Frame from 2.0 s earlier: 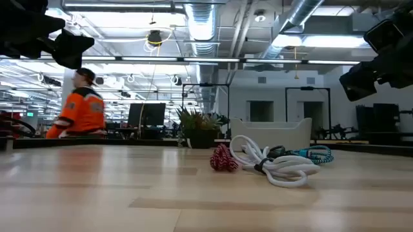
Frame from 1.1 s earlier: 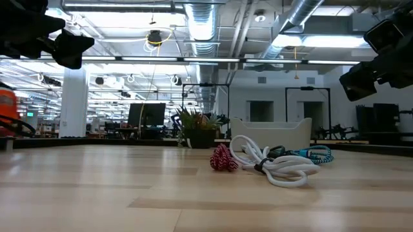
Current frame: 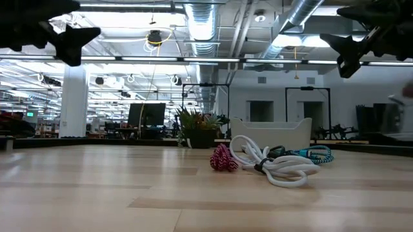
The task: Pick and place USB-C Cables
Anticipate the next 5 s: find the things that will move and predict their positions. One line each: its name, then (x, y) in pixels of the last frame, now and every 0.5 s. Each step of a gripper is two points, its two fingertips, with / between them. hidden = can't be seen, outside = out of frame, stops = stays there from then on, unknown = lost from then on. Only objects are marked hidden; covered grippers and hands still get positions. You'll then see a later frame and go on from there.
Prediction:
teal braided cable: (306, 155) (306, 155) (306, 155) (306, 155) (306, 155) (309, 155) (312, 155) (302, 137) (240, 55) (206, 11) (207, 8)
robot's left gripper: (100, 29)/(82, 5) (105, 36)/(97, 17) (104, 35)/(100, 16) (105, 50)/(100, 26) (106, 58)/(103, 31) (107, 69)/(107, 45) (108, 79)/(112, 57) (113, 63)/(112, 36) (134, 26)/outside outside outside
robot's right gripper: (338, 14)/(320, 39) (330, 14)/(316, 40) (314, 39)/(311, 60) (294, 38)/(299, 57) (297, 130)/(314, 137) (286, 154)/(306, 160) (303, 165)/(312, 165) (279, 126)/(280, 127) (217, 40)/(218, 41) outside outside

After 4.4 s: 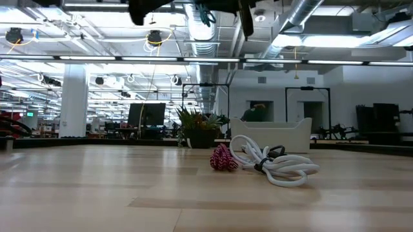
teal braided cable: (206, 12) (207, 8) (208, 4) (208, 1) (207, 2) (207, 6) (215, 18) (241, 55) (259, 91) hidden hidden
robot's left gripper: outside outside outside outside outside outside outside (252, 45)/(252, 45) (266, 85)/(266, 85) (270, 121)/(270, 121) (262, 132)/(264, 132)
robot's right gripper: outside/(198, 1) outside outside outside outside outside (291, 1)/(297, 22) (308, 7)/(314, 25) (305, 14)/(312, 31) (302, 7)/(308, 26) (300, 8)/(307, 26)

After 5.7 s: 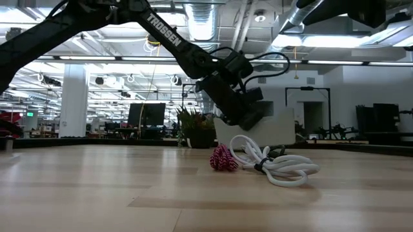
black coiled cable: (266, 153) (266, 153) (266, 153) (266, 153) (266, 153) (266, 153) (266, 153) (266, 153) (268, 153) (261, 127) (251, 48)
white plastic bin: (255, 130) (260, 133) (266, 135) stops
robot's left gripper: (260, 143)/(262, 144) (262, 140)/(270, 143) (262, 126)/(271, 128) (245, 54)/(248, 47) outside (172, 23)/(171, 5) (173, 23)/(172, 5) (173, 24)/(172, 7) (173, 27)/(173, 10) (174, 29)/(174, 13) (198, 12)/outside
robot's right gripper: (299, 5)/(305, 23) (299, 4)/(305, 23) (300, 4)/(306, 22) (312, 9)/(316, 29) (294, 104)/(304, 113) (272, 138)/(280, 140) (264, 140)/(281, 144) (260, 157)/(277, 156) (270, 165)/(283, 164) (270, 158)/(272, 158) (247, 40)/(247, 41)

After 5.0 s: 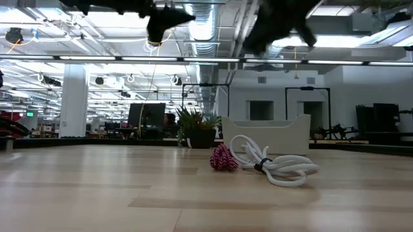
black coiled cable: (251, 48) hidden hidden hidden hidden hidden hidden hidden (232, 8) (249, 51) (268, 105)
robot's left gripper: (196, 16)/outside outside outside outside outside outside outside outside outside (252, 44)/(252, 44) (275, 103)/(275, 103)
robot's right gripper: (245, 48)/(246, 48) outside outside outside outside outside outside outside (233, 7)/(244, 25) (296, 36)/(306, 52) (323, 23)/(331, 42)

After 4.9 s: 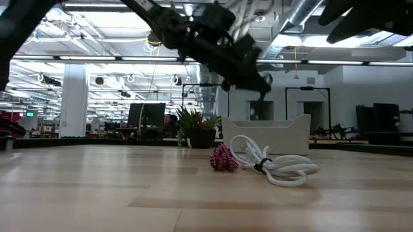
black coiled cable: (263, 96) (281, 130) hidden hidden hidden hidden hidden hidden hidden hidden hidden
white coiled cable: (274, 163) (274, 163) (274, 163) (274, 163) (274, 163) (274, 163) (273, 163) (271, 162) (268, 160) (256, 159) (270, 155)
white plastic bin: (266, 135) (266, 135) (248, 135) stops
robot's left gripper: (271, 89)/(271, 89) (286, 129)/(286, 129) (283, 142)/(283, 142) (282, 139)/(288, 141) (281, 120)/(291, 121) (261, 35)/(265, 25) outside outside (136, 6)/outside (139, 15)/outside (144, 26)/(146, 13)
robot's right gripper: (320, 24)/(328, 43) (321, 24)/(328, 42) (321, 25)/(329, 42) (321, 24)/(329, 42) (320, 24)/(328, 42) (324, 21)/(331, 40) (308, 59)/(317, 75) (272, 107)/(276, 118) (263, 132)/(271, 142) (254, 158)/(269, 163) (262, 162)/(263, 162)

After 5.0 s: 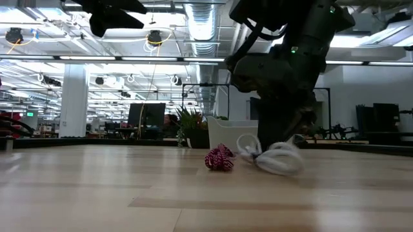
white coiled cable: (270, 155) (266, 160) (266, 160) (271, 160) (282, 155) hidden hidden hidden hidden hidden hidden
robot's left gripper: (144, 26)/(146, 13) (146, 21)/(149, 7) (146, 20)/(149, 6) (146, 20)/(149, 6) (147, 22)/(150, 9) (149, 18)/(151, 4) outside outside outside outside outside
robot's right gripper: (262, 162)/(263, 162) (252, 133)/(252, 133) (248, 94)/(256, 103) (253, 164)/(271, 168) (283, 170)/(284, 170) (246, 93)/(246, 93) outside outside outside outside outside

